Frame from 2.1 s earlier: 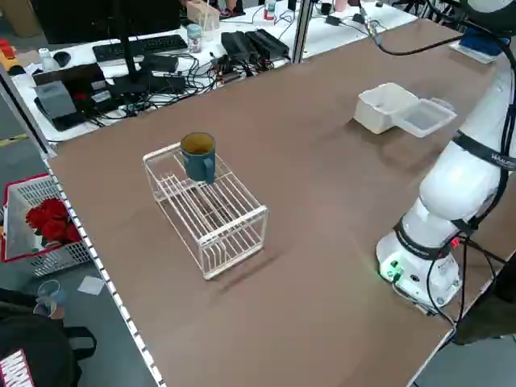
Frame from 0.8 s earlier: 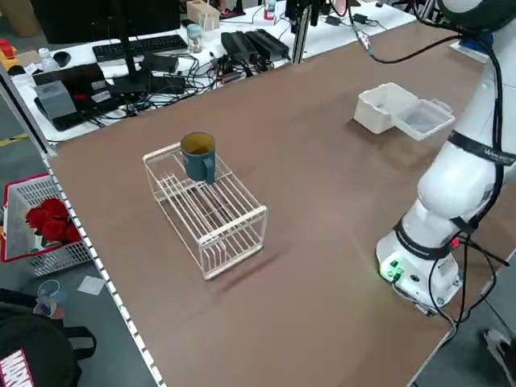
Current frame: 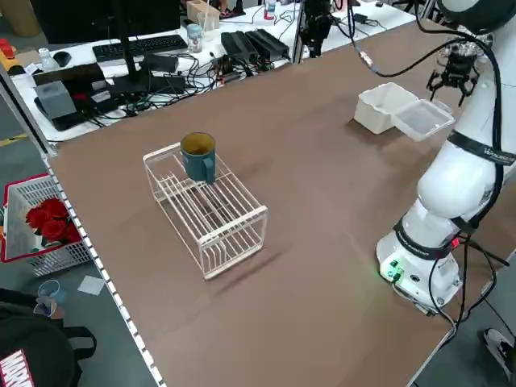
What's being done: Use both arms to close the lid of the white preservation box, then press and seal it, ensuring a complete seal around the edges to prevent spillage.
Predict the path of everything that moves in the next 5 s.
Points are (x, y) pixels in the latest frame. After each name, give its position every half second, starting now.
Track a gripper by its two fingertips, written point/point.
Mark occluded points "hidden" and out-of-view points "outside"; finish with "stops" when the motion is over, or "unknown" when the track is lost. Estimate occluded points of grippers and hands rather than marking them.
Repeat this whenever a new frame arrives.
white box with hinged lid: (401, 111) (401, 111) (400, 112) (397, 112) (399, 111) (399, 109) (397, 105) (395, 102) (393, 100) (391, 97) (388, 100)
left gripper: (314, 57)/(305, 52) (316, 67)/(306, 60) (316, 69)/(306, 62) (316, 69)/(306, 62) (314, 68)/(303, 61) (312, 66)/(301, 60) (310, 66)/(298, 60) stops
right gripper: (431, 101)/(460, 106) (429, 119)/(458, 124) (433, 125)/(451, 128) (438, 128)/(443, 130) (441, 122)/(445, 124) (440, 109)/(444, 111) (437, 91)/(441, 93) (434, 73)/(438, 75) (417, 65)/(425, 68) (397, 60)/(409, 64) (391, 58)/(404, 62)

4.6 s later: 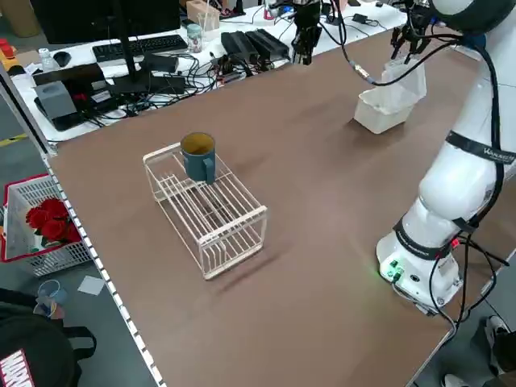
left gripper: (306, 65)/(293, 61) (308, 66)/(294, 62) (318, 74)/(308, 69) (335, 86)/(329, 80) (350, 96)/(347, 91) (355, 102)/(352, 97) (359, 107)/(356, 102) (361, 107)/(358, 102) stops
right gripper: (393, 59)/(406, 63) (391, 58)/(403, 62) (388, 65)/(398, 68) (384, 77)/(390, 80) (381, 87)/(384, 89) stops

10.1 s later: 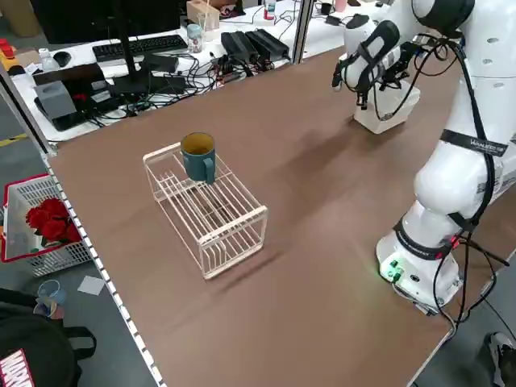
left gripper: (364, 110)/(360, 105) (363, 94)/(360, 89) (363, 77)/(360, 73) (370, 73)/(368, 68) (380, 71)/(377, 67) (387, 70)/(385, 66) (389, 73)/(387, 69) (391, 76)/(390, 72) stops
right gripper: (380, 90)/(383, 90) (380, 89)/(383, 90) (380, 88)/(384, 90) (390, 83)/(393, 85) (402, 77)/(406, 79) (412, 73)/(415, 75) (411, 77)/(414, 79) (409, 81)/(413, 82) (409, 83)/(412, 85) stops

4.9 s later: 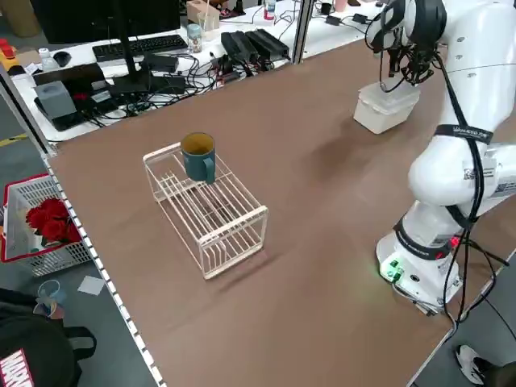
left gripper: (391, 77)/(390, 73) (391, 77)/(390, 73) (388, 76)/(388, 71) (384, 73)/(384, 69) (380, 78)/(380, 74) (377, 83)/(376, 79) (376, 89)/(375, 85) (379, 94)/(378, 90) stops
right gripper: (411, 85)/(414, 86) (411, 85)/(414, 86) (409, 83)/(412, 85) (403, 80)/(406, 81) (392, 79)/(395, 81) (381, 79)/(384, 80) (372, 78)/(376, 80) (369, 79)/(372, 81) (368, 84)/(372, 85) stops

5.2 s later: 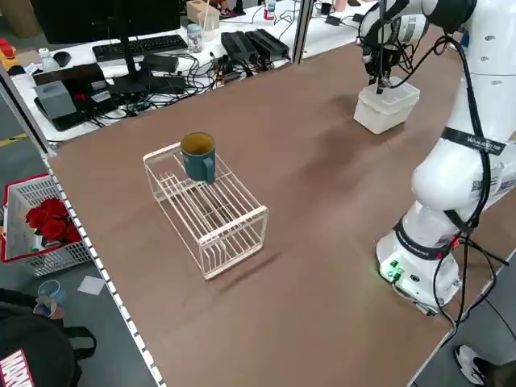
left gripper: (379, 94)/(378, 90) (379, 94)/(378, 90) (379, 94)/(378, 90) (379, 94)/(378, 90) (379, 94)/(378, 90) (379, 94)/(378, 90) (375, 78)/(374, 74) (367, 53)/(366, 49) outside outside outside
right gripper: (368, 84)/(372, 85) (368, 84)/(371, 85) (368, 84)/(371, 85) (368, 84)/(371, 85) (368, 83)/(372, 85) (369, 82)/(372, 84) (374, 65)/(377, 66) (382, 35)/(385, 37) outside outside outside

